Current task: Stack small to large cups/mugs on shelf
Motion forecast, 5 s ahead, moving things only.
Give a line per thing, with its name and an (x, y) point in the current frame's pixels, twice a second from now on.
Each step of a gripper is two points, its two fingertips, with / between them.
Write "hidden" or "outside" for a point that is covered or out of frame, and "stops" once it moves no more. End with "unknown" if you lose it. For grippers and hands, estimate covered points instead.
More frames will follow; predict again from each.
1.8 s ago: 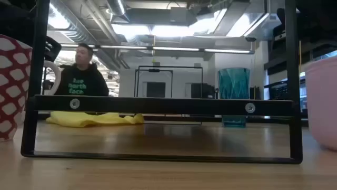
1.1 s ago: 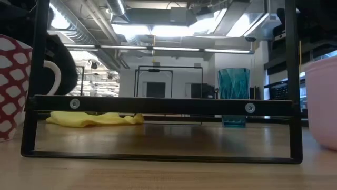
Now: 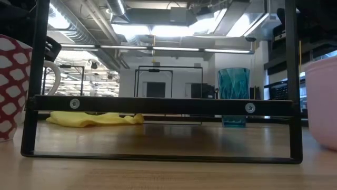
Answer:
robot's left gripper: (38, 24)/(33, 21) (38, 24)/(33, 21) (38, 24)/(33, 21) (39, 23)/(35, 20) outside outside outside outside outside outside outside
robot's right gripper: (295, 6)/(279, 14) (294, 6)/(278, 14) (294, 6)/(278, 14) outside outside outside outside outside (213, 1)/(217, 5) (235, 50)/(240, 51) (236, 61)/(243, 63)

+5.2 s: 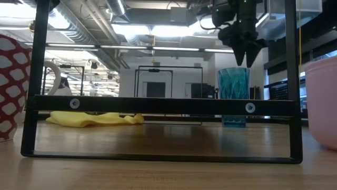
teal translucent tumbler: (234, 97) (234, 97) (234, 97) (229, 76) (205, 49) (176, 58) (172, 65) (170, 70) (173, 74) stops
robot's left gripper: outside outside outside outside outside outside outside stops
robot's right gripper: (238, 66)/(247, 68) (234, 79)/(243, 81) (239, 82)/(242, 83) (237, 60)/(238, 60) (215, 43)/(215, 43) (191, 52)/(192, 52) (184, 57)/(185, 57) (180, 58)/(181, 59) (182, 58)/(184, 60) (184, 58)/(189, 60) (181, 11)/(186, 17)

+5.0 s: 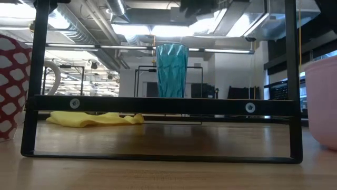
red and white patterned mug: (14, 86) (14, 86) (14, 86) (14, 86) (14, 86) (14, 86) (14, 86) (19, 66) (62, 36) (120, 33) (149, 31)
robot's left gripper: (70, 1)/outside (36, 43)/(35, 41) (55, 41)/(54, 40) outside outside outside (14, 85)/(9, 82) (13, 78)/(13, 78) (85, 39)/(85, 39) (123, 32)/(123, 32) (154, 43)/(154, 43)
robot's right gripper: (181, 11)/(186, 17) outside outside outside outside outside outside outside outside/(282, 6) outside outside

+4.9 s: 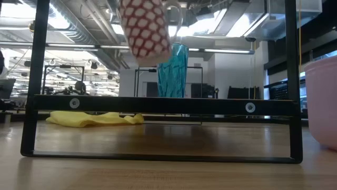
teal translucent tumbler: (172, 74) (172, 74) (172, 74) (178, 75) stops
red and white patterned mug: (148, 29) (154, 41) (157, 46) (160, 61) (157, 67) (158, 72) stops
large pink cup: (326, 103) (326, 103) (326, 103) (326, 103) (326, 103) (326, 103) (326, 103) (326, 103) (327, 103) (329, 100) (332, 91)
robot's left gripper: (156, 32)/(156, 32) (164, 41)/(164, 41) (167, 47)/(167, 47) (169, 62)/(169, 62) (165, 65)/(164, 65) (165, 65)/(164, 64) (164, 67)/(164, 66) (161, 49)/(160, 48) (154, 46)/(153, 45) (149, 49)/(149, 48) (140, 37)/(140, 36)

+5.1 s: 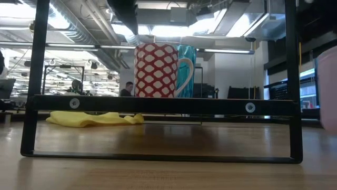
large pink cup: (333, 90) (327, 97) (322, 104) (322, 104) (322, 104) (322, 104) (323, 104) (325, 103) (323, 104) stops
robot's left gripper: (138, 34)/(138, 33) (130, 29)/(130, 28) (130, 29)/(130, 28) (130, 32)/(130, 31) (128, 34)/(128, 33) (120, 50)/(119, 50) (122, 51)/(121, 50) stops
robot's right gripper: outside (335, 95)/(335, 96) (307, 75)/(308, 78) outside outside outside outside outside (330, 85)/(330, 86) (327, 84)/(326, 87) (323, 47)/(332, 52)

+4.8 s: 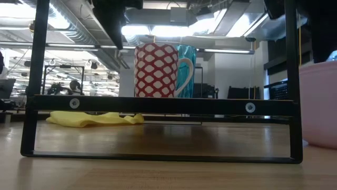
large pink cup: (322, 104) (322, 104) (321, 104) (319, 104) (319, 104) (320, 102) (322, 103) (328, 99) hidden hidden hidden
robot's left gripper: (123, 50)/(122, 50) (126, 50)/(126, 49) (127, 49)/(126, 49) (128, 50)/(127, 49) (128, 50)/(127, 49) (128, 50)/(127, 49) (129, 49)/(128, 48) stops
robot's right gripper: (316, 64)/(317, 69) outside outside outside outside outside outside (329, 54)/(329, 54) outside outside outside

